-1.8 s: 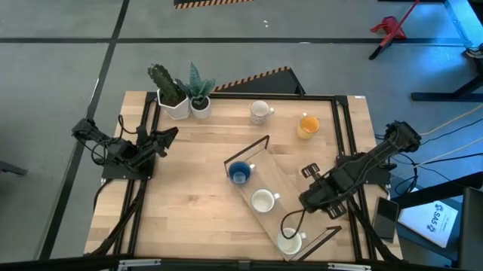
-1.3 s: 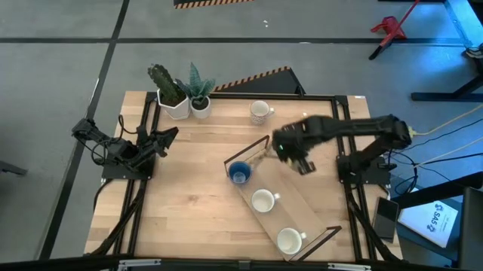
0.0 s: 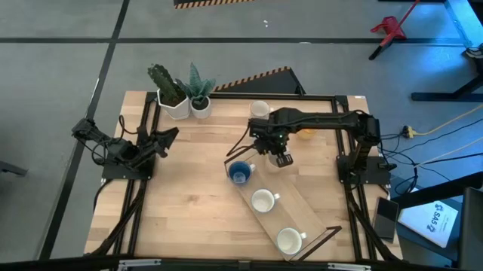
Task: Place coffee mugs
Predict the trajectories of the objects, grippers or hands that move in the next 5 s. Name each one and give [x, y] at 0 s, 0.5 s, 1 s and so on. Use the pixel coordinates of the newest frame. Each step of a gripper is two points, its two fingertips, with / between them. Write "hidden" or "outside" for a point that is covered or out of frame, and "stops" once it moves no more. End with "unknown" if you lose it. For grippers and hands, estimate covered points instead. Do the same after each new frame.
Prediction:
robot's right gripper: [274, 152]/[274, 152] [273, 152]/[273, 152] [270, 161]/[270, 161] [267, 162]/[267, 162] [268, 161]/[268, 161] [270, 162]/[270, 162] [267, 163]/[267, 163] [262, 162]/[262, 162] [261, 163]/[261, 163] [262, 162]/[261, 162] [264, 159]/[259, 159]

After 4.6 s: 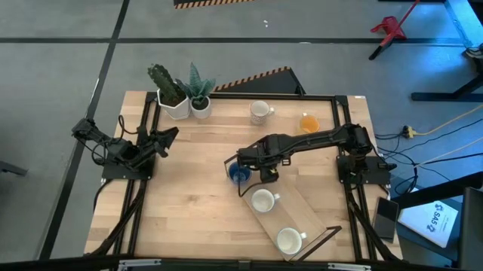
white patterned mug: [260, 112] [260, 112] [260, 112] [260, 112] [260, 112] [260, 112] [260, 112] [253, 113] [245, 115] stops
robot's right gripper: [262, 161]/[261, 161] [264, 159]/[258, 159] [264, 158]/[256, 157] [268, 151]/[260, 148] [250, 109]/[248, 101] [248, 109]/[249, 102] [248, 115]/[251, 108] [250, 113]/[250, 113] [251, 118]/[251, 118] [242, 116]/[243, 114] [232, 109]/[237, 100]

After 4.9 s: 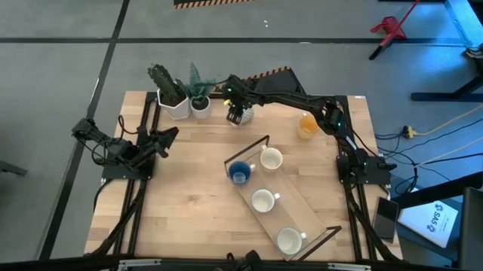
white patterned mug: [243, 114] [241, 117] [241, 117] [241, 117] [241, 116] [241, 113] [241, 119] [252, 109] [274, 129] [289, 162] [305, 181]
robot's right gripper: [232, 109]/[236, 101] [235, 117]/[238, 108] [240, 123]/[242, 113] [241, 118]/[242, 108] [242, 115]/[243, 109] [241, 109]/[241, 109] [241, 112]/[241, 112] [253, 100]/[253, 100] [279, 115]/[279, 115] [298, 151]/[298, 151] [315, 173]/[315, 173]

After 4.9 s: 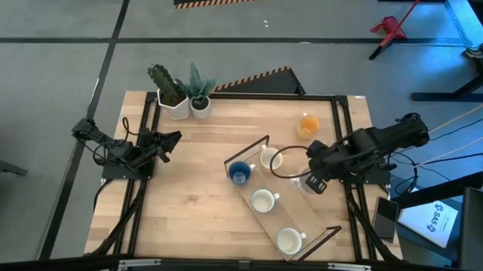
white patterned mug: [306, 181] [301, 181] [296, 180] [292, 180] [291, 182] [290, 185] stops
robot's right gripper: [315, 173]/[315, 173] [316, 174]/[316, 174] [305, 182]/[305, 182] [299, 176]/[299, 176] [298, 179]/[298, 179] [297, 181]/[297, 181] [296, 181]/[297, 180] [291, 181]/[294, 179] [289, 181]/[294, 178] [292, 165]/[296, 161] [301, 130]/[303, 124]

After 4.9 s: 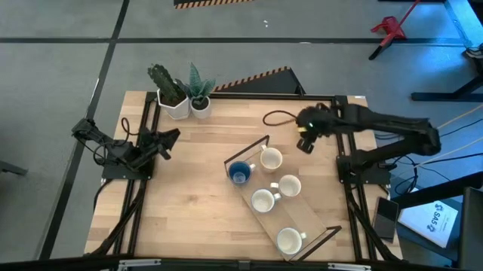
yellow mug: hidden hidden [308, 126] [308, 126] hidden hidden [309, 138] [319, 181] [322, 202] [317, 209] [315, 212]
robot's right gripper: [299, 132]/[302, 127] [306, 124]/[311, 114] [302, 124]/[307, 116] [301, 131]/[307, 123] [303, 128]/[305, 125] [301, 133]/[301, 132] [313, 140]/[313, 140] [330, 192]/[330, 192] [328, 216]/[328, 216] [323, 220]/[323, 220] [316, 224]/[316, 224]

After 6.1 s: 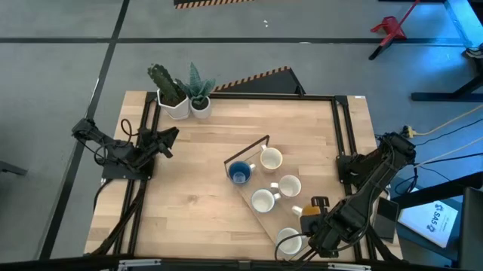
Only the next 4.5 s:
robot's left gripper: [175, 128]/[177, 130] [175, 128]/[177, 130] [175, 128]/[177, 130] [179, 133]/[180, 135] [181, 139]/[179, 141] [181, 143]/[180, 147] [188, 155]/[187, 160] [189, 159]/[189, 165] stops
robot's right gripper: [315, 230]/[315, 230] [315, 233]/[315, 229] [315, 236]/[314, 227] [306, 174]/[308, 164] [334, 128]/[337, 118] [323, 168]/[323, 159] [309, 170]/[309, 162] [306, 177]/[305, 170] [310, 189]/[308, 181] [311, 190]/[308, 183]

